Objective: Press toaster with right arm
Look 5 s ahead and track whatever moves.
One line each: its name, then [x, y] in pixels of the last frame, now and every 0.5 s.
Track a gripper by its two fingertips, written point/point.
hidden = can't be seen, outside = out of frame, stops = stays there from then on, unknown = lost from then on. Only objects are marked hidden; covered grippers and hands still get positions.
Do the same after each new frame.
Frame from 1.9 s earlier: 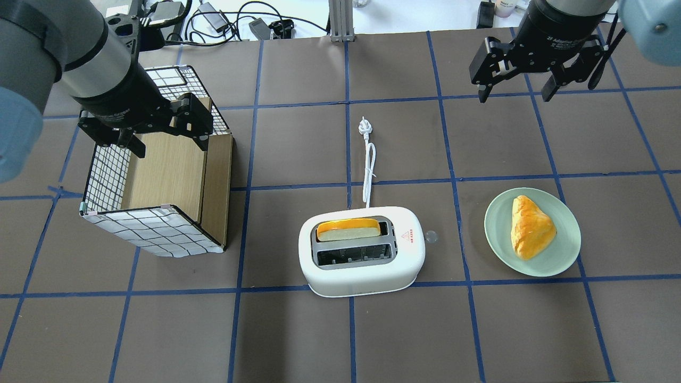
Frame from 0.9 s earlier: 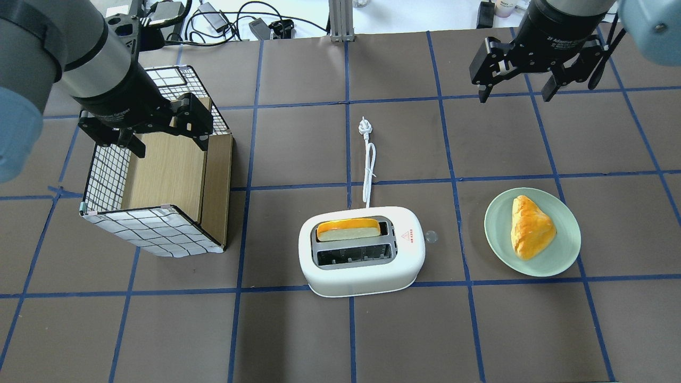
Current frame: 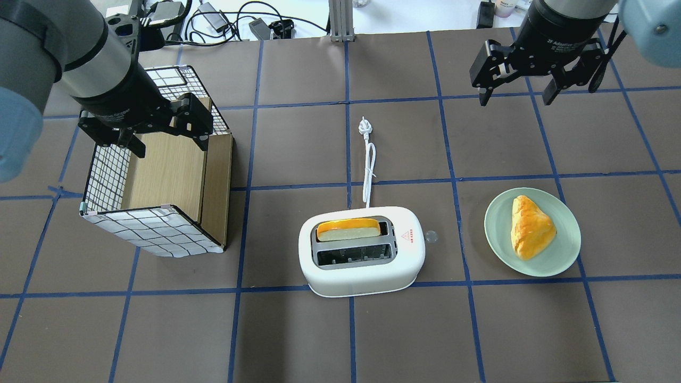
robot's right gripper: [484, 112]/[544, 113] [490, 166]/[538, 170] [499, 195]/[501, 195] [470, 206]/[471, 206] [449, 217]/[450, 217] [440, 220]/[440, 220] [434, 224]/[434, 224] [433, 235]/[433, 236] stops

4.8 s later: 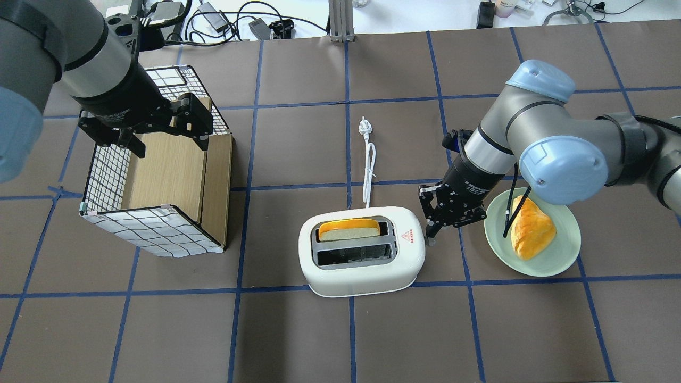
robot's right gripper: [429, 233]/[430, 233] [429, 243]/[429, 243] [428, 246]/[428, 246] [431, 237]/[431, 237] [443, 202]/[443, 202] [467, 140]/[486, 144] [473, 85]/[526, 87] [489, 65]/[542, 57] [500, 68]/[557, 55] [503, 92]/[556, 81] [504, 106]/[556, 97]

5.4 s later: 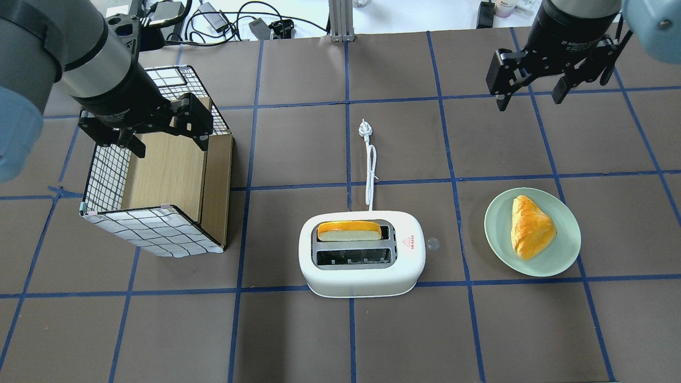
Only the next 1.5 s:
robot's right gripper: [502, 105]/[554, 99] [500, 104]/[553, 96] [488, 106]/[545, 101] [479, 100]/[536, 97]

